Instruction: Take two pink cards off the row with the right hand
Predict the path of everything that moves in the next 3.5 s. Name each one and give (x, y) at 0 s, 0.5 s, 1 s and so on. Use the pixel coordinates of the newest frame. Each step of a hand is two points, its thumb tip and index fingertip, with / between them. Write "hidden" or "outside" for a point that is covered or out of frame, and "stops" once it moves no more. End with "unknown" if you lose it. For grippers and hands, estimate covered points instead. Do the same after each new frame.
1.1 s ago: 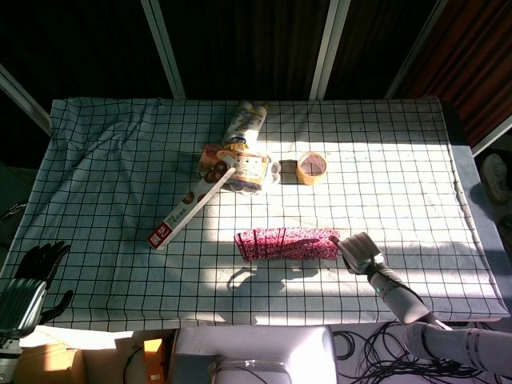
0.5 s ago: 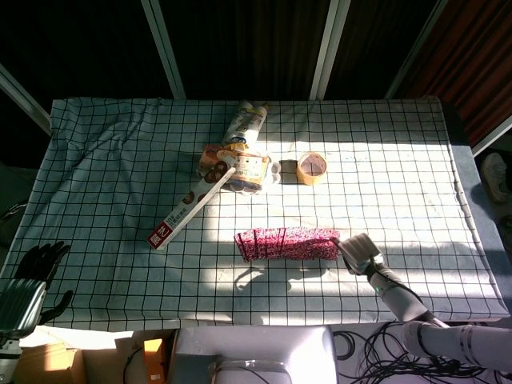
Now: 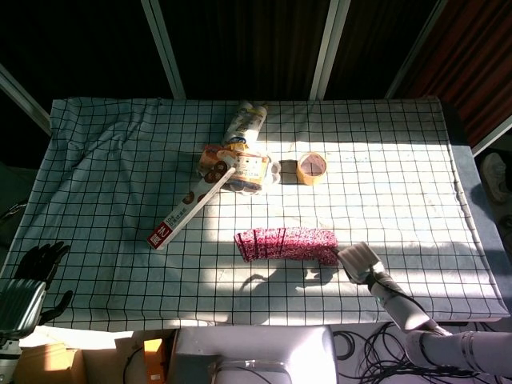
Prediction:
pink patterned card: (328, 250) (338, 270) (344, 281) stops
pink patterned card: (324, 245) (324, 245) (324, 245) (324, 245) (326, 241) (342, 233) (361, 229) (361, 229)
right robot hand: (346, 268)/(332, 249) (358, 290)/(341, 270) (362, 293)/(345, 274) (350, 274)/(333, 253) (345, 262)/(329, 243) (361, 254)/(347, 233) (389, 256)/(379, 230) (417, 277)/(411, 238)

